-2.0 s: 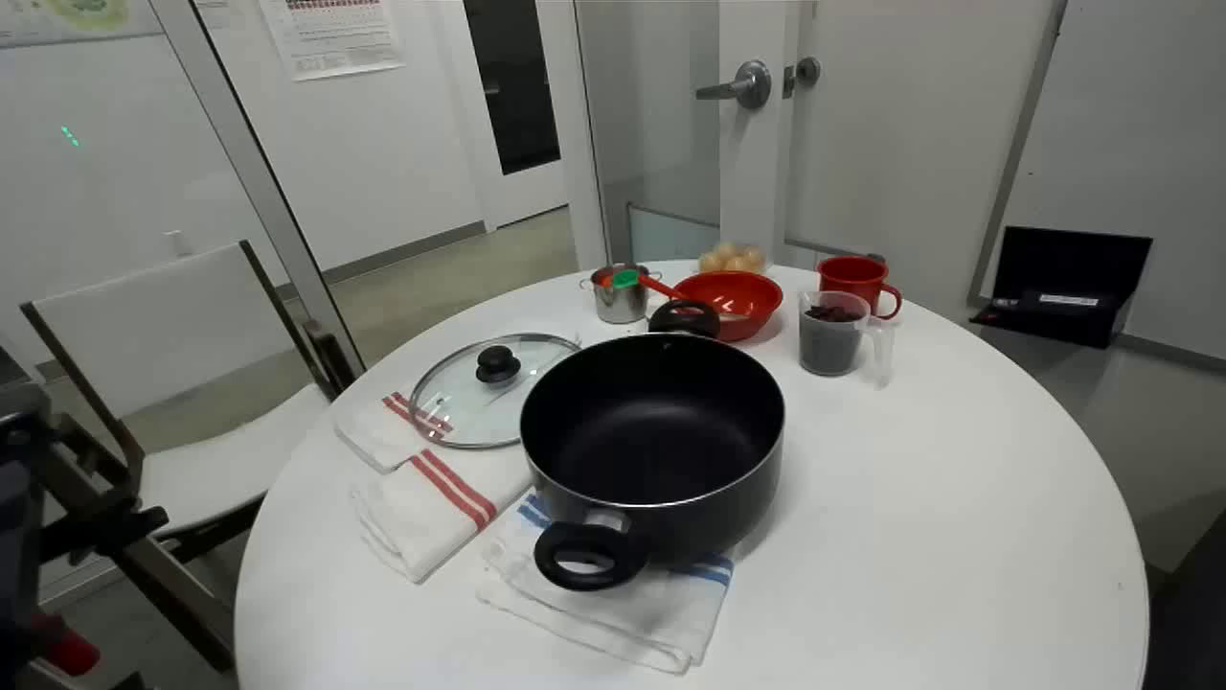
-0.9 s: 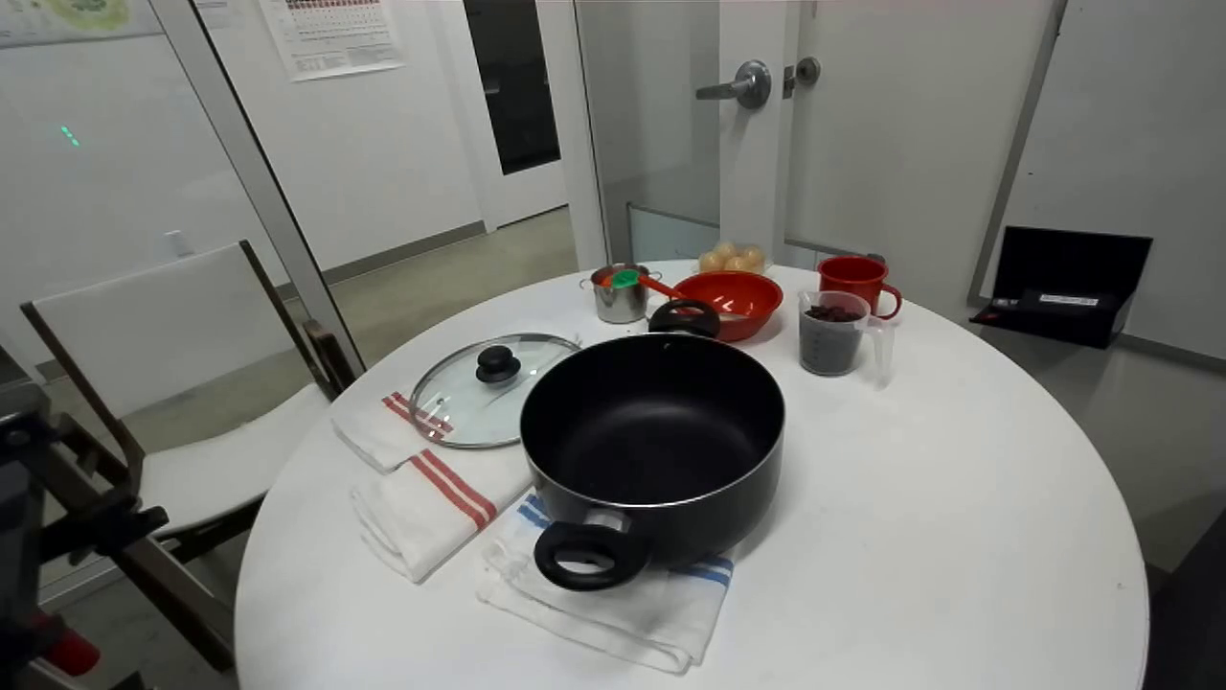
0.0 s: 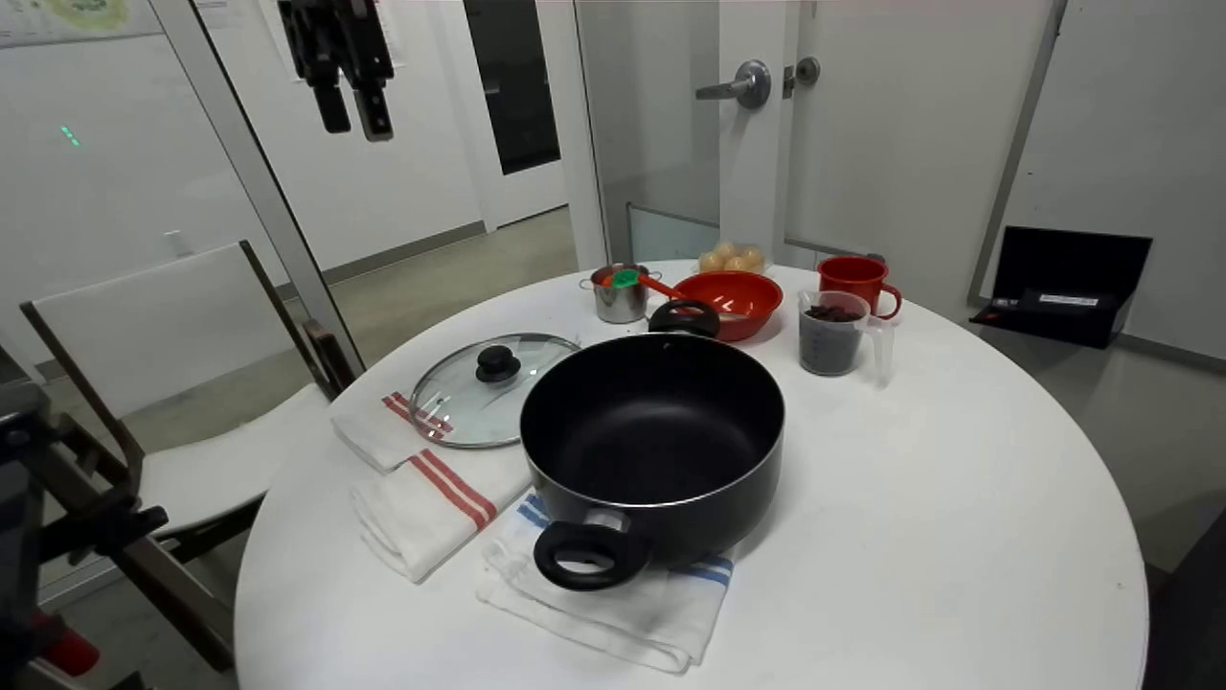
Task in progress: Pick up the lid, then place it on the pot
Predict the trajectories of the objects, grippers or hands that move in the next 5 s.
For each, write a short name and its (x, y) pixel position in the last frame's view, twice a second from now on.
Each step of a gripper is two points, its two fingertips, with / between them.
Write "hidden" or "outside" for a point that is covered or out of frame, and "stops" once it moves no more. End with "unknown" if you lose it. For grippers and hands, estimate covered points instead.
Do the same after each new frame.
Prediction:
glass lid with black knob: (498, 391) (498, 391) (498, 391) (498, 391) (498, 391) (498, 391) (498, 391) (498, 387) (502, 370) (506, 333) (510, 297)
gripper: (384, 138)/(346, 132) (441, 221)/(397, 206) (476, 280)/(430, 261) (493, 324)/(449, 302) (502, 353)/(458, 330) (506, 365)/(462, 342) (514, 374)/(471, 350) (511, 370)/(486, 356) (511, 364)/(488, 352) (512, 320)/(488, 310) (512, 274)/(486, 264)

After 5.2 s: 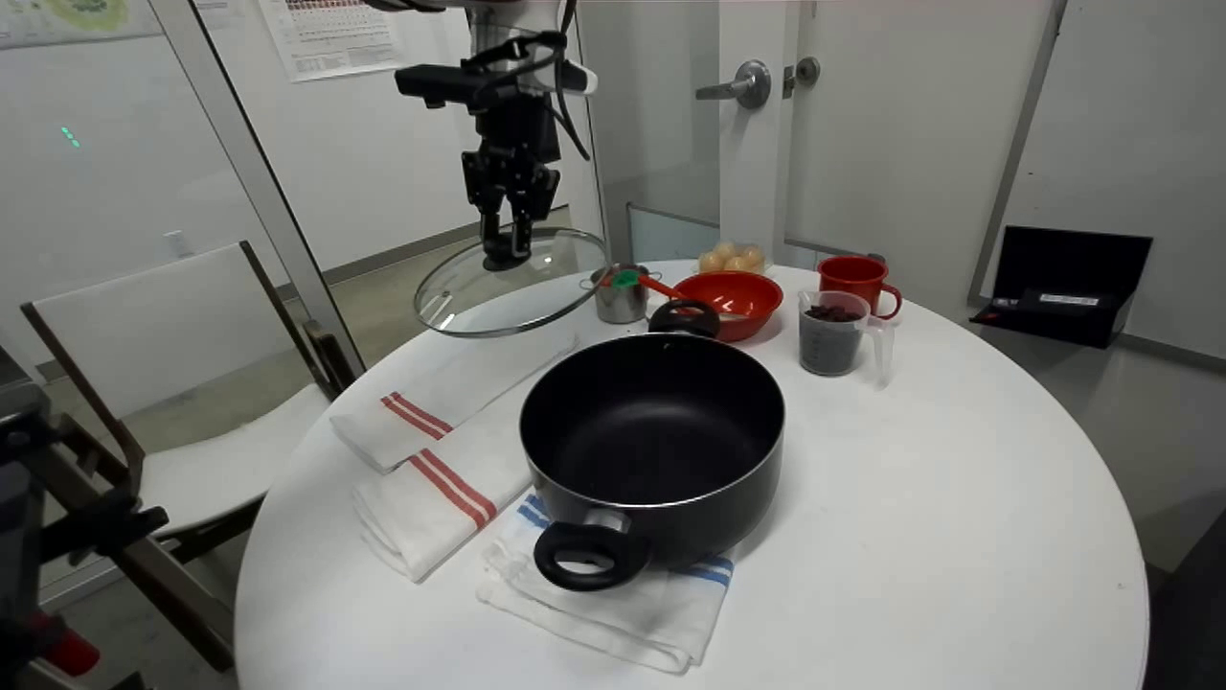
glass lid with black knob: (511, 282) (546, 299) (581, 316) (612, 339) (625, 380) (638, 400) (650, 401) (651, 406) (650, 413) stops
gripper: (520, 257)/(494, 248) (555, 240)/(528, 231) (587, 268)/(561, 253) (615, 303)/(593, 280) (623, 351)/(604, 323) (638, 372)/(619, 343) (652, 372)/(632, 343) (656, 382)/(636, 353) (654, 390)/(634, 361) (656, 393)/(632, 358) (667, 390)/(629, 336)

